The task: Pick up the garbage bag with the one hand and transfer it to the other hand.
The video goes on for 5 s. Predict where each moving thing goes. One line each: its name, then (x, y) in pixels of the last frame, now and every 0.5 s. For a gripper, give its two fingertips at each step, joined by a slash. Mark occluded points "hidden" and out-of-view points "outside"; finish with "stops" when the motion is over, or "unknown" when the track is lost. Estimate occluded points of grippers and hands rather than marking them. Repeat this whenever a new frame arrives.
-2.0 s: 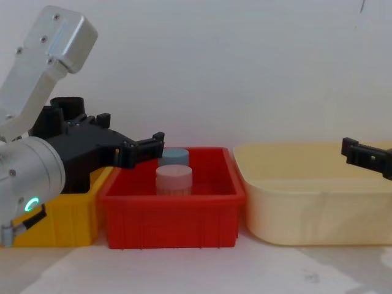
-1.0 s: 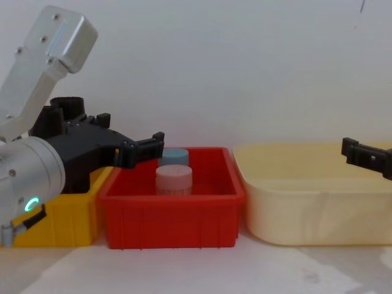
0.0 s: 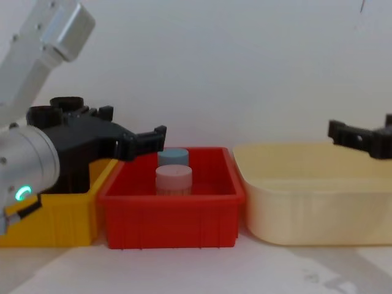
left gripper: (162, 138)/(109, 118) (120, 111)/(67, 91) (75, 107)/(22, 90) (71, 118)/(17, 105) (68, 129)/(12, 121) (73, 139)/(22, 133) (82, 142)/(36, 136) (86, 142)/(45, 136) (85, 142)/(50, 136) (83, 142)/(55, 137) (81, 142)/(60, 138)
right gripper: (331, 132)/(389, 124) (268, 95)/(316, 91) (214, 88)/(249, 84) (191, 100)/(224, 95) (168, 112)/(199, 106) (156, 122)/(186, 115) (150, 131)/(180, 123) (142, 147)/(171, 137) (145, 158)/(172, 148) (150, 168)/(175, 159) (156, 179)/(178, 169)

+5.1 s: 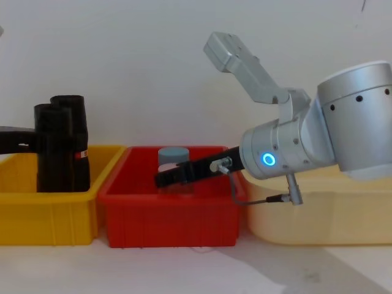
black garbage bag roll: (55, 164) (56, 165) (54, 164) (50, 147) (67, 99) (128, 64) (214, 38) (252, 28) (275, 21) (299, 14) (305, 12)
toothpick jar with pink lid: (176, 195) (178, 194) (177, 190) (178, 165) (205, 117) (276, 96) (351, 164) (369, 182) (373, 183) stops
left gripper: (81, 142)/(61, 138) (80, 142)/(65, 139) (78, 142)/(62, 138) (73, 125)/(58, 122) (89, 76)/(74, 76) (146, 36)/(130, 38) (231, 6)/(212, 9) (267, 0)/(248, 3) (289, 0)/(271, 1) (312, 0)/(293, 0) (317, 0)/(299, 0)
right gripper: (157, 181)/(178, 171) (159, 180)/(176, 171) (158, 176)/(176, 168) (160, 149)/(179, 142) (187, 101)/(207, 94) (258, 81)/(279, 73) (317, 92)/(344, 83) (318, 82)/(351, 73) (305, 66)/(343, 55) (293, 49)/(335, 38) (286, 43)/(325, 33)

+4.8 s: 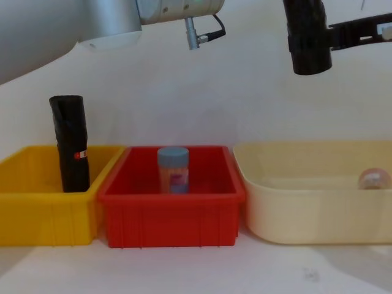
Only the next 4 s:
black garbage bag roll: (304, 12) (306, 12) (306, 12) (303, 12) (301, 12) (314, 14) (361, 27) (391, 156) (385, 191)
toothpick jar with pink lid: (374, 183) (377, 183) (377, 183) (376, 183) (375, 183) (376, 183) (376, 183) (361, 181) (329, 181)
left gripper: (317, 0)/(298, 0) (318, 0)/(300, 0) (318, 0)/(300, 0) (323, 0)/(295, 0) (328, 0)/(289, 0) (333, 0)/(285, 0) outside outside outside
right gripper: (291, 44)/(331, 33) (279, 42)/(316, 32) (272, 36)/(307, 26) (273, 34)/(301, 26) (275, 32)/(295, 26) (289, 34)/(309, 28) (337, 49)/(357, 42) (377, 71)/(391, 62) (387, 80)/(391, 71)

